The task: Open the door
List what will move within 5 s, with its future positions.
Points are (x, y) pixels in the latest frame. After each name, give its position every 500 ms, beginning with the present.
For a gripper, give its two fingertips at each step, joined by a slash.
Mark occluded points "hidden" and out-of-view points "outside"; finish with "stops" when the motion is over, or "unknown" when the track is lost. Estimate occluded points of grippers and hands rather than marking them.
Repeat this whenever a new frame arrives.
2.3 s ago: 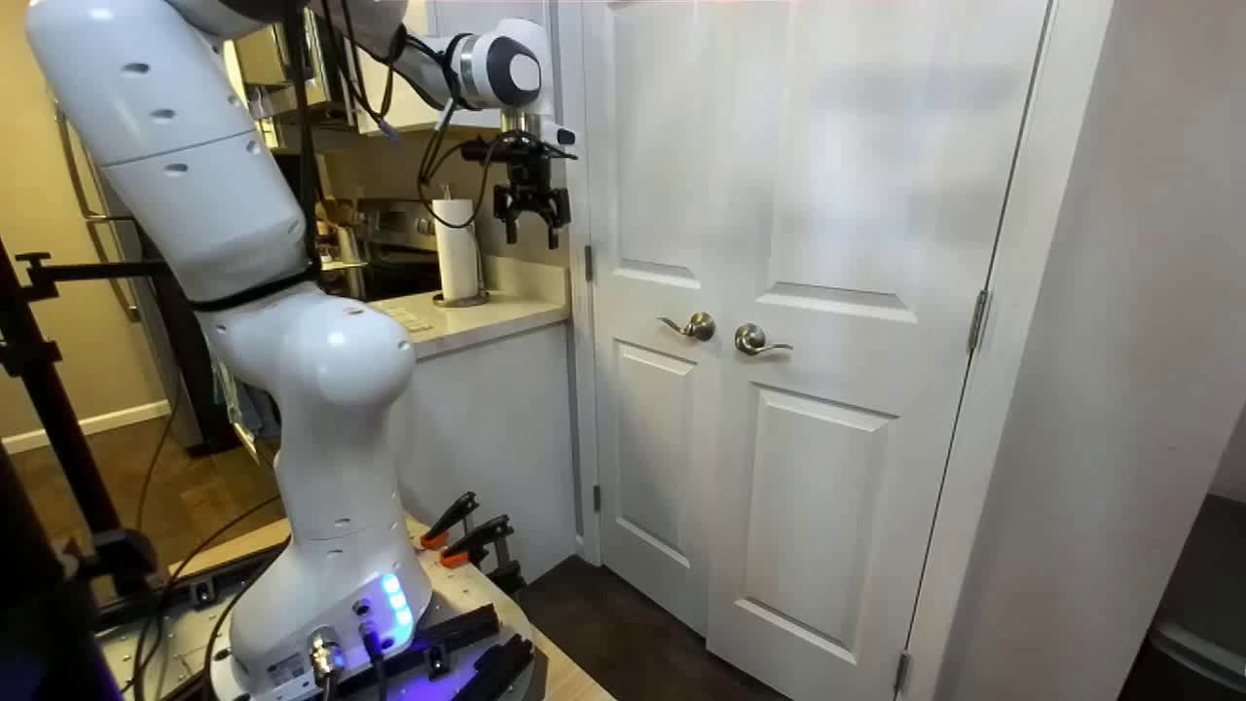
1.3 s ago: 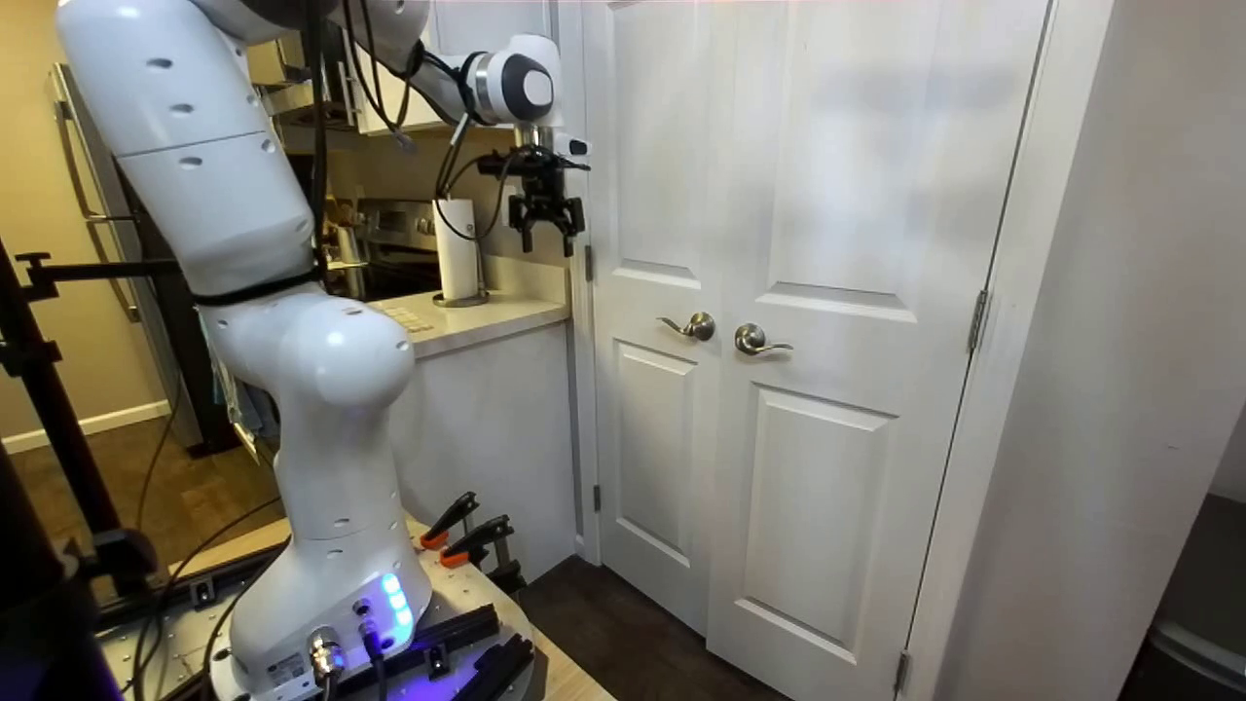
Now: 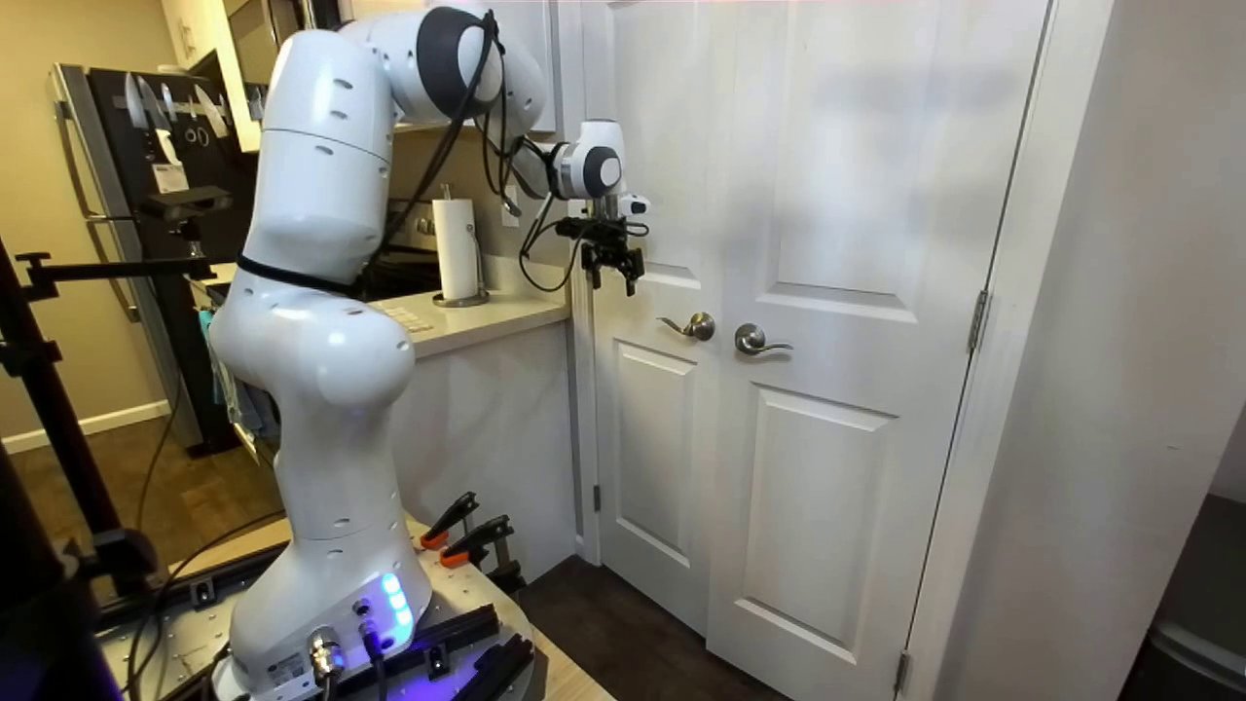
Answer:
gripper: (630, 295)/(599, 289) (653, 312)/(623, 306) (668, 320)/(639, 315) (668, 320)/(638, 314) (673, 319)/(644, 314) (681, 323)/(652, 317) (682, 327)/(653, 321) (678, 329)/(650, 322) (674, 331)/(647, 324) (672, 334)/(655, 321) (685, 320)/(679, 303)

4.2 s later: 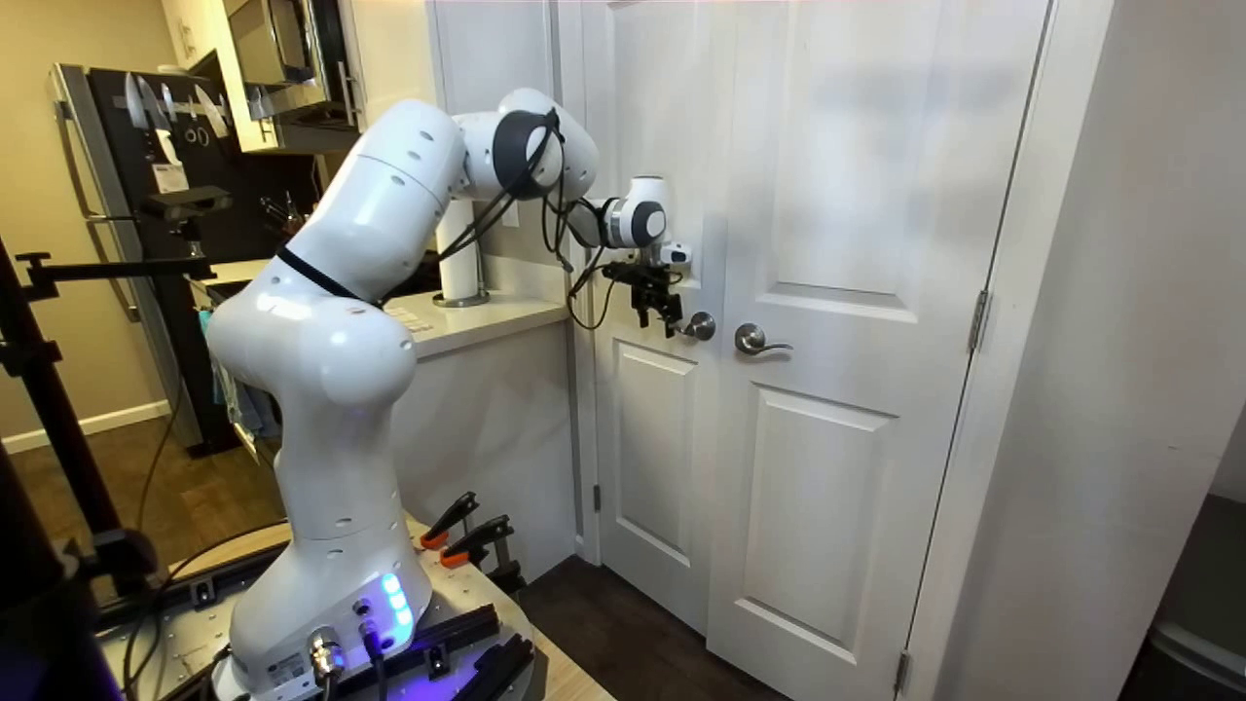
gripper: (670, 337)/(646, 328) (679, 327)/(666, 312) (685, 321)/(683, 304) (677, 335)/(679, 318) (675, 341)/(678, 325) (675, 341)/(678, 324) (676, 344)/(681, 326) (676, 350)/(682, 333) (674, 351)/(681, 333) (671, 349)/(678, 333) (666, 336)/(669, 321)

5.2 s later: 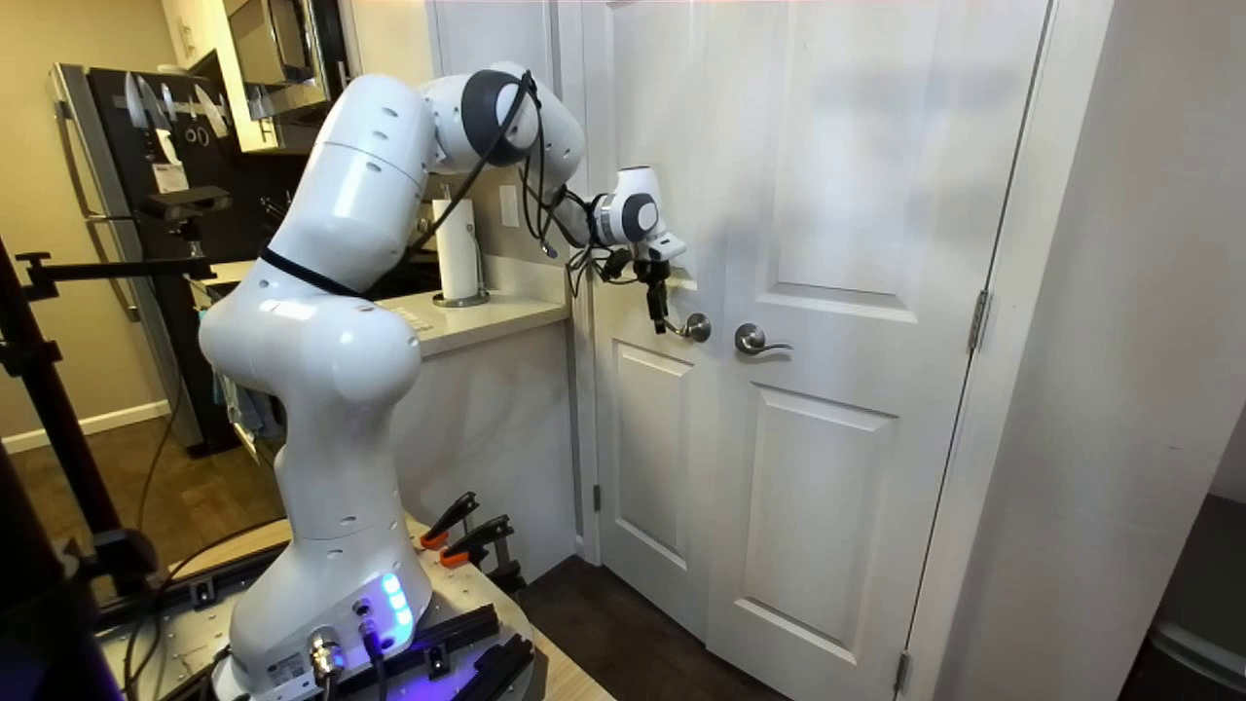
white panelled door with lever handle: (658, 294) (658, 295) (658, 295) (657, 296) (656, 296) (656, 296) (656, 296) (655, 297) (642, 305) (624, 315) (602, 318)
gripper: (662, 333)/(665, 317) (659, 333)/(662, 317) (657, 334)/(660, 319) (651, 335)/(654, 320) (650, 336)/(653, 320) (649, 335)/(652, 320) (650, 336)/(653, 320) (648, 341)/(655, 324) (633, 343)/(644, 326) (600, 347)/(615, 330) (557, 349)/(573, 332)

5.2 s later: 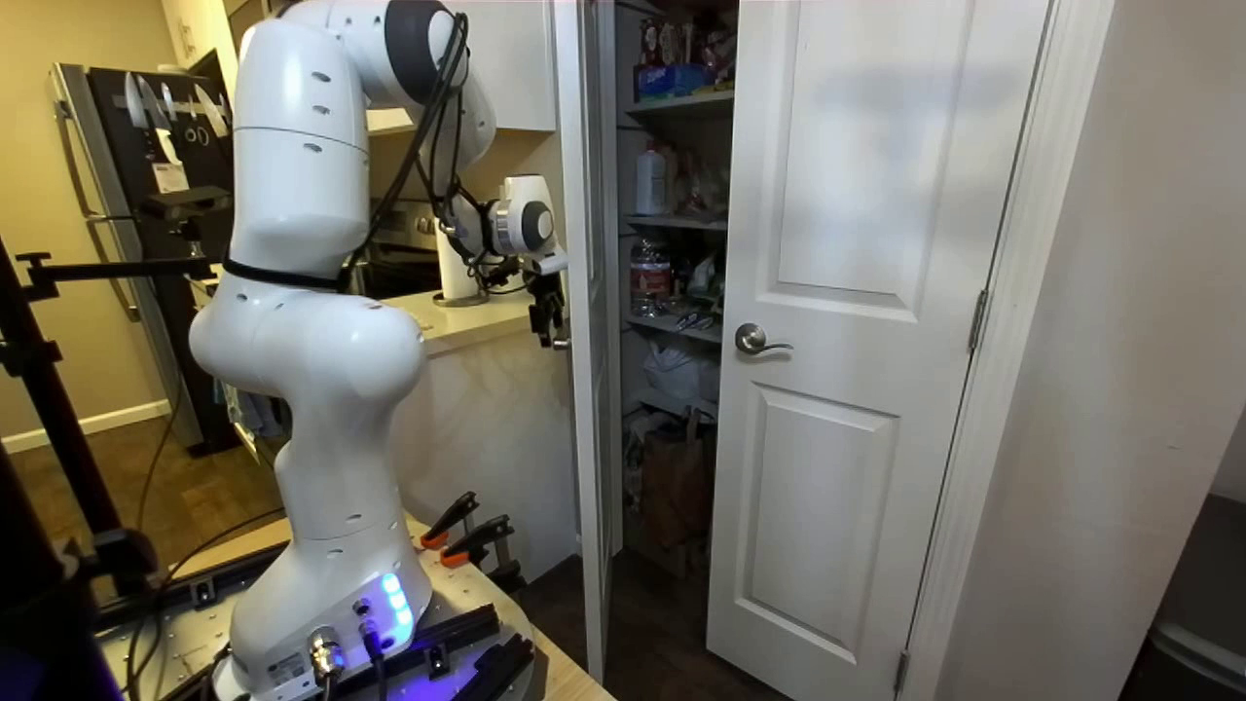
gripper: (547, 347)/(559, 330) (543, 328)/(546, 311) (525, 326)/(529, 309) (496, 335)/(506, 322) (487, 331)/(503, 320) (505, 327)/(526, 314) (566, 333)/(593, 319) (608, 329)/(631, 311) (646, 338)/(661, 316) (651, 339)/(665, 317) (634, 318)/(652, 292)

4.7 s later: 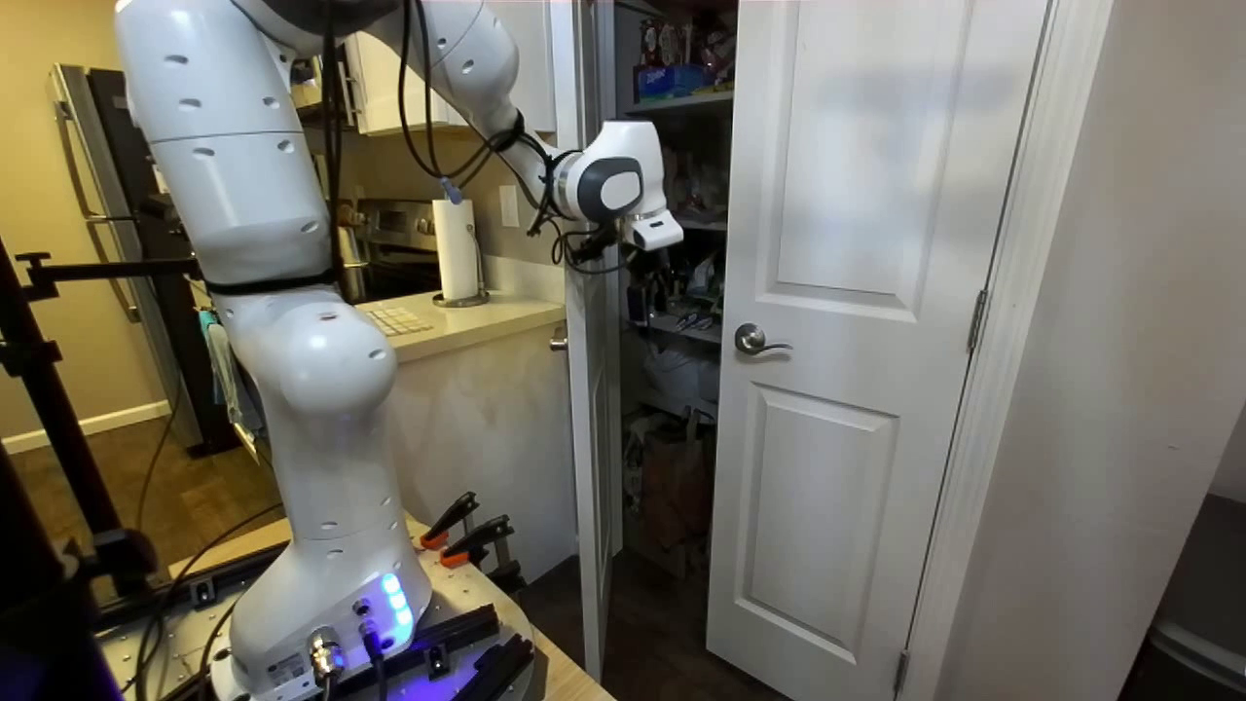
gripper: (646, 336)/(661, 313) (631, 314)/(652, 287) (641, 314)/(665, 286) (675, 320)/(698, 290) (700, 299)/(717, 268) (670, 284)/(677, 256) (666, 283)/(668, 255) (666, 283)/(668, 254) (654, 279)/(662, 247) (629, 274)/(638, 242) (587, 273)/(595, 243)

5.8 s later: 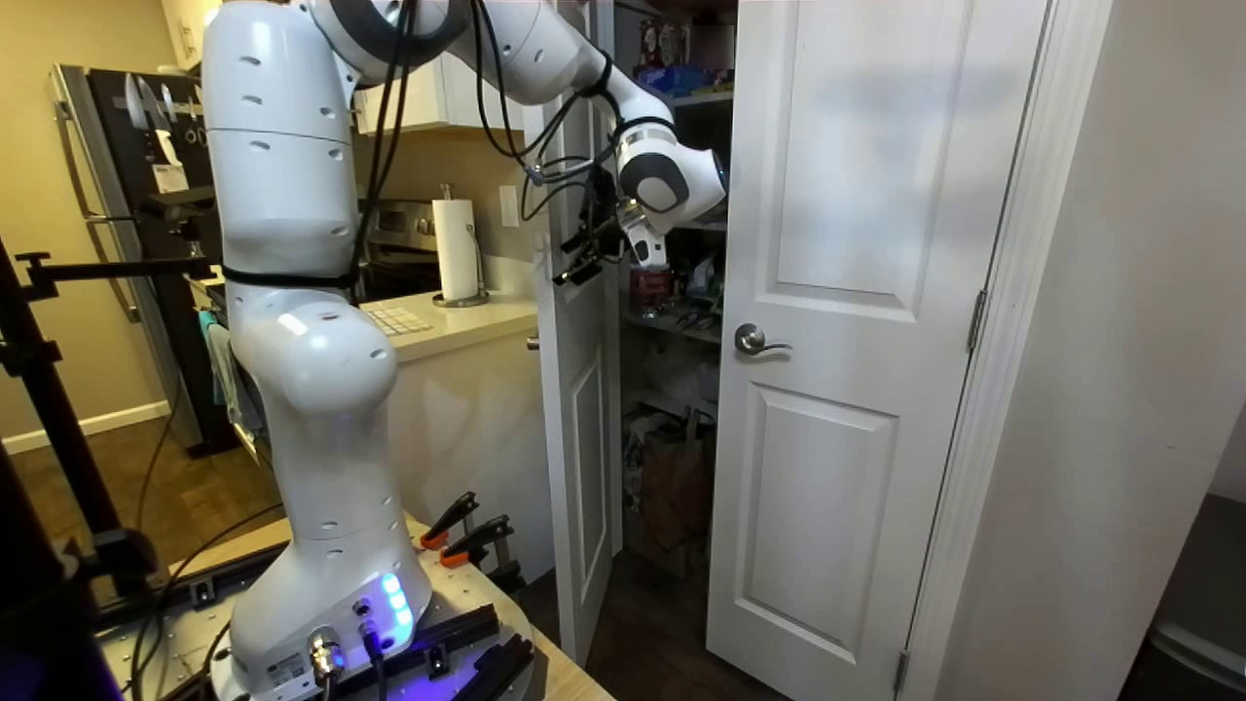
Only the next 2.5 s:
white panelled door with lever handle: (576, 319) (566, 317) (551, 312) (539, 307) (529, 302) (524, 300)
gripper: (554, 282)/(562, 254) (537, 288)/(544, 260) (515, 286)/(519, 258) (485, 284)/(487, 256) (475, 277)/(474, 250) (472, 271)/(468, 243)

